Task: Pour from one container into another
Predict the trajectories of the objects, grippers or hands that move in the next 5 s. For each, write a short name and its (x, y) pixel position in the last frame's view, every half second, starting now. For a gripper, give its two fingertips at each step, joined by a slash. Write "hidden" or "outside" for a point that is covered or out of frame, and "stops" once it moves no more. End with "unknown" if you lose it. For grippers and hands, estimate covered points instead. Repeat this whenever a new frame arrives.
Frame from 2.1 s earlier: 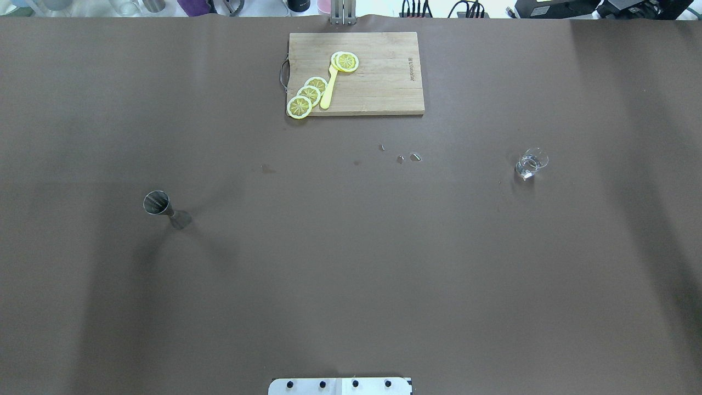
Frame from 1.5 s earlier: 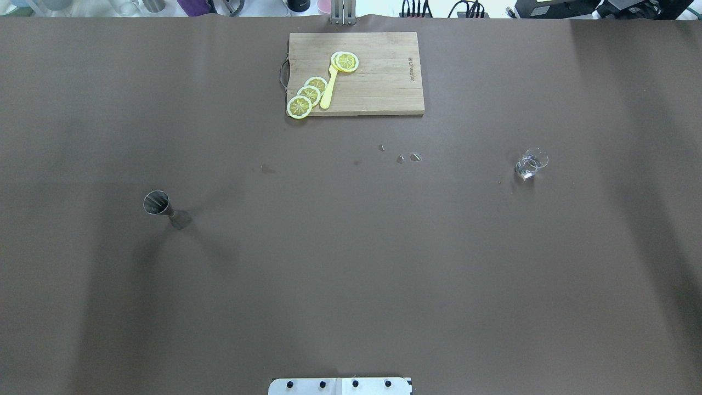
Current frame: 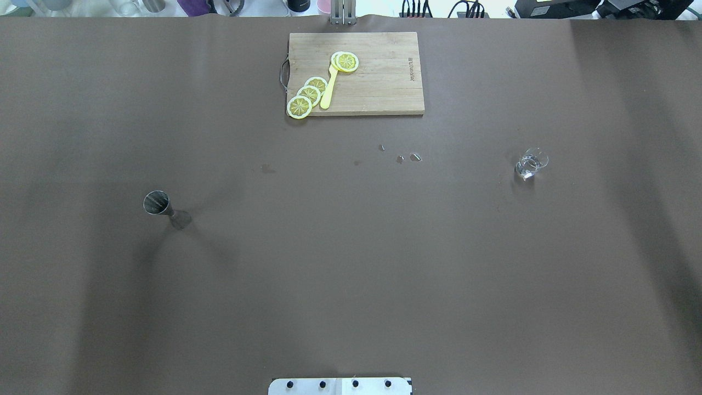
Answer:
robot's right gripper: outside outside outside outside outside outside outside outside outside (684, 96)/outside (654, 105)/(682, 82)

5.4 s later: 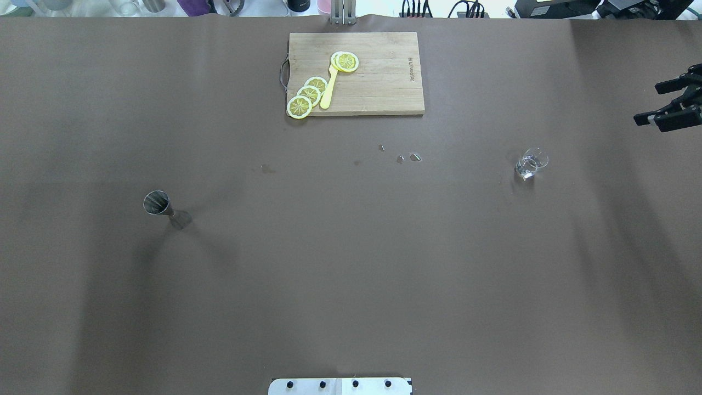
robot's left gripper: outside outside outside outside outside outside outside outside outside outside outside/(31, 236)
robot's right gripper: (637, 119)/(657, 90) (613, 144)/(626, 113) (608, 175)/(609, 140) (606, 186)/(604, 149) (597, 181)/(593, 144) (586, 172)/(583, 137) (571, 172)/(568, 137) (551, 175)/(549, 140) (538, 182)/(536, 146) stops

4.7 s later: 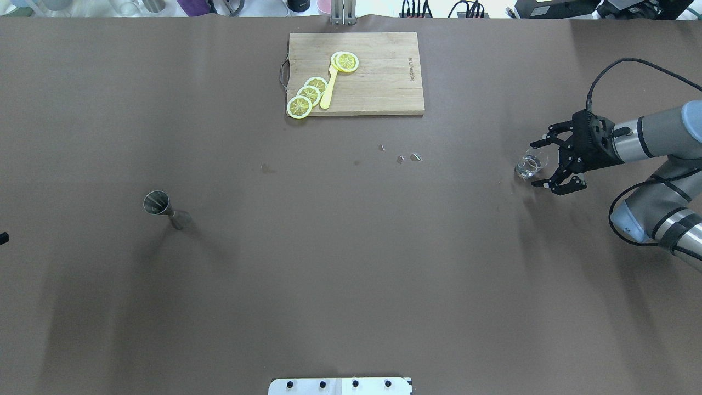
clear glass measuring cup: (531, 165) (531, 165) (531, 165) (531, 165) (531, 165) (531, 163) (533, 152) (527, 140) (515, 132) (499, 126) (479, 122)
robot's left gripper: outside/(8, 230) outside/(40, 239) (15, 230)/(55, 254) (43, 254)/(83, 276) (70, 263)/(111, 283) (88, 259)/(128, 275) (108, 256)/(150, 264) (124, 239)/(166, 243) (138, 212)/(179, 213) (146, 198)/(185, 197) (155, 199)/(187, 198)
robot's right gripper: (533, 183)/(532, 147) (532, 182)/(531, 148) (528, 184)/(527, 149) (525, 182)/(524, 149) (522, 177)/(522, 155) (522, 174)/(521, 155) (524, 162)/(524, 144) (515, 151)/(515, 132) (497, 140)/(497, 120) (479, 137)/(479, 117) (464, 136)/(464, 116)

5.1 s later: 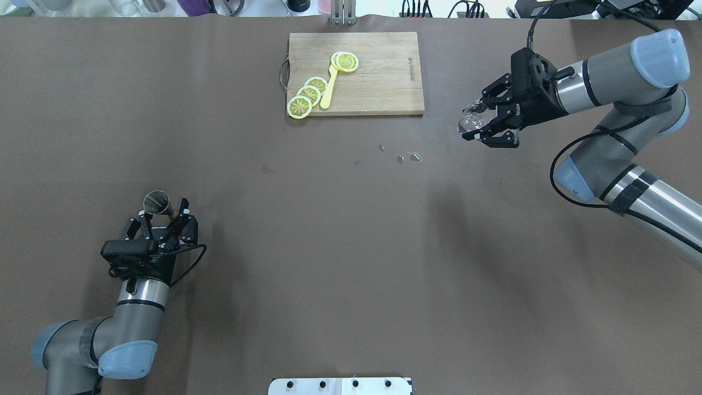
clear glass measuring cup: (475, 122) (469, 126) (467, 125) (462, 122) (449, 122) (435, 122) (430, 125) (423, 115) (416, 104) (404, 95) (387, 89)
steel jigger: (167, 210) (167, 208) (172, 203) (210, 188) (267, 150) (322, 112) (329, 108) (334, 115) (338, 122) (342, 127) (344, 130)
robot's left gripper: (155, 199)/(187, 199) (169, 198)/(180, 198) (178, 191)/(188, 191) (237, 168)/(248, 170) (290, 136)/(301, 139) (316, 105)/(327, 109) (324, 101)/(335, 105) (335, 114)/(346, 116) (337, 121)/(347, 123) stops
robot's right gripper: (462, 137)/(463, 116) (458, 142)/(458, 121) (455, 141)/(455, 120) (446, 137)/(447, 115) (430, 136)/(430, 113) (427, 144)/(424, 118) (423, 148)/(420, 122) (427, 146)/(423, 120) (419, 135)/(415, 108) (400, 116)/(398, 91) (391, 114)/(388, 91)

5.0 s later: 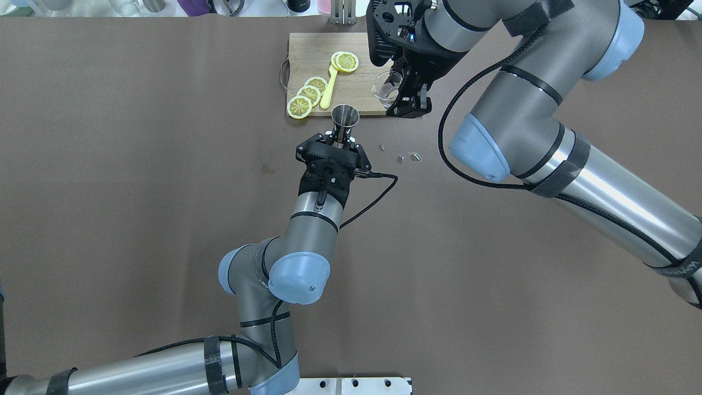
clear glass measuring cup: (388, 89) (378, 92) (376, 103) (372, 106) (364, 102) (362, 101) (362, 102) hidden hidden hidden hidden
robot's right gripper: (391, 114)/(389, 90) (385, 117)/(382, 93) (384, 129)/(380, 106) (382, 131)/(378, 108) (375, 123)/(371, 101) (374, 118)/(370, 96) (376, 119)/(372, 97) (382, 122)/(378, 100) (380, 126)/(375, 105) (385, 123)/(377, 103) (380, 125)/(372, 106)

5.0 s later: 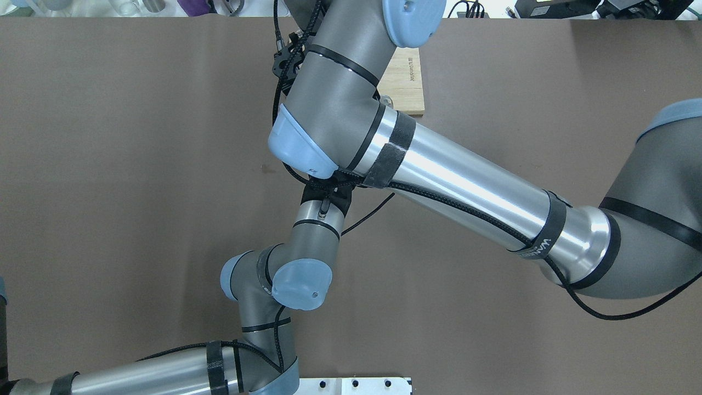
clear glass measuring cup: hidden hidden hidden hidden (420, 69) (438, 75) (459, 86) (473, 98) (488, 112) (507, 130) (519, 143)
steel jigger: hidden hidden hidden hidden (344, 141) (325, 130) (284, 114) (230, 101) (167, 102) (109, 123) (75, 138)
robot's left gripper: (340, 136)/(350, 139) (341, 137)/(350, 140) (341, 137)/(351, 140) (341, 137)/(351, 140) (339, 137)/(349, 140) (322, 131)/(332, 134) (280, 98)/(291, 101) (241, 75)/(251, 79) (167, 100)/(177, 104) (111, 120)/(120, 123) (82, 140)/(91, 141)
robot's right gripper: (380, 125)/(372, 106) (380, 125)/(372, 106) (383, 120)/(374, 101) (388, 117)/(377, 97) (411, 95)/(400, 72) (448, 97)/(438, 73) (461, 113)/(455, 89) (468, 119)/(464, 95) (479, 131)/(476, 108) (498, 148)/(496, 127) (511, 161)/(510, 140)

